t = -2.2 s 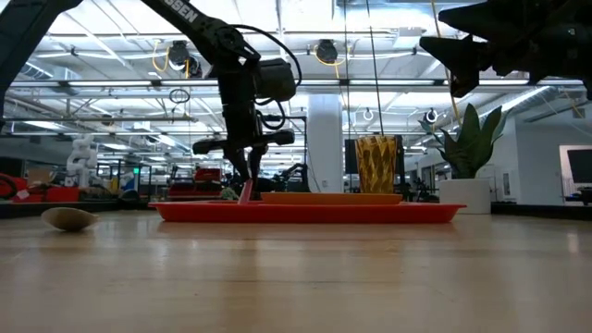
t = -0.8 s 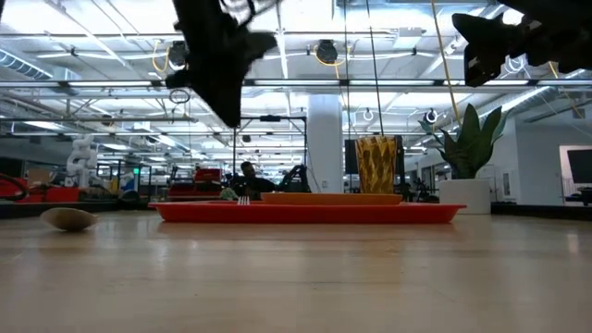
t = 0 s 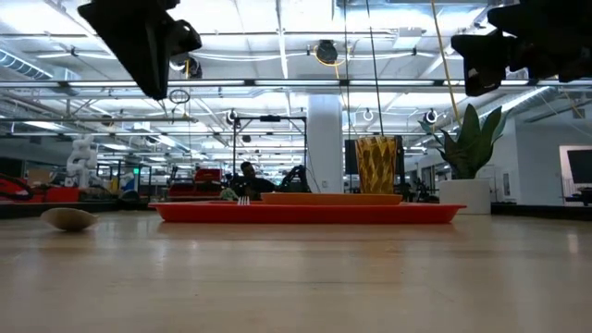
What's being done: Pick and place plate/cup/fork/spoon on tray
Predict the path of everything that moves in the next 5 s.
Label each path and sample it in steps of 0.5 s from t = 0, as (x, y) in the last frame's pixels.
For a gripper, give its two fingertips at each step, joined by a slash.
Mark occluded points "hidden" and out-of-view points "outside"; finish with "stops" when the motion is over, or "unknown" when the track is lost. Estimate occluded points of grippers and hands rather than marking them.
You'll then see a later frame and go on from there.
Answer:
spoon with yellow handle: (70, 219) (70, 219) (70, 219) (70, 219) (74, 219) (80, 219) (86, 219) (103, 211) (161, 145) (201, 123) (210, 127)
robot's left gripper: (160, 98)/(155, 96) (108, 107)/(93, 105) (63, 132)/(39, 132) (61, 155)/(37, 157) (86, 179)/(41, 185) (100, 215)/(73, 219) (89, 228)/(75, 229) (103, 221)/(94, 222) (160, 160)/(154, 160) (219, 119)/(217, 120) (228, 124)/(228, 124)
robot's right gripper: (485, 17)/(454, 40) (485, 14)/(455, 37) (485, 17)/(455, 43) (485, 29)/(455, 53) (480, 28)/(452, 50) (480, 25)/(451, 47) (480, 25)/(451, 46) (480, 25)/(451, 47) (480, 27)/(451, 48) (476, 26)/(449, 45) (442, 47)/(428, 58)

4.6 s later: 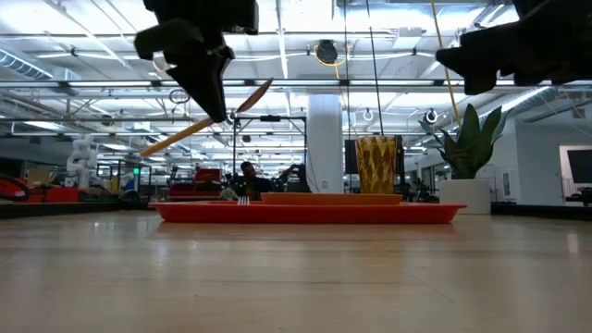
spoon with yellow handle: (208, 120) (211, 129) (214, 138) (219, 150) (224, 162) (219, 184) (215, 195) (213, 201) (213, 207) stops
robot's left gripper: (222, 120)/(220, 121) (230, 124)/(230, 125) (228, 133)/(230, 134) (219, 144)/(222, 144) (232, 150)/(235, 149) (226, 179)/(230, 179) (221, 189)/(225, 189) (216, 197)/(219, 197) (210, 204)/(214, 204) (215, 203)/(219, 203) (212, 208)/(219, 208)
robot's right gripper: (465, 35)/(442, 50) (438, 49)/(426, 60) (425, 67)/(418, 73) (426, 76)/(419, 82) (427, 83)/(419, 89) (429, 92)/(421, 97) stops

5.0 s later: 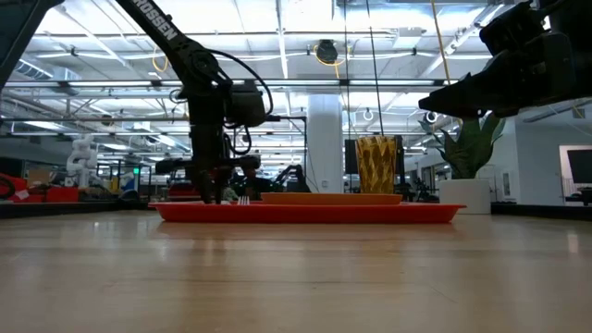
robot's left gripper: (212, 208)/(219, 208) (213, 186)/(221, 185) (231, 124)/(239, 121) (236, 102)/(242, 100) (251, 77)/(256, 75) (221, 66)/(223, 62) (187, 64)/(186, 59) (172, 79)/(170, 75) (156, 86)/(152, 83) (142, 81)/(138, 78) (135, 70)/(135, 70)
robot's right gripper: (433, 92)/(424, 98) (433, 92)/(424, 98) (432, 85)/(422, 92) (432, 73)/(422, 81) (437, 58)/(430, 63) (442, 39)/(441, 40) (434, 43)/(434, 43) (435, 56)/(435, 56) (448, 56)/(448, 56) (458, 57)/(458, 57) (471, 69)/(471, 69)

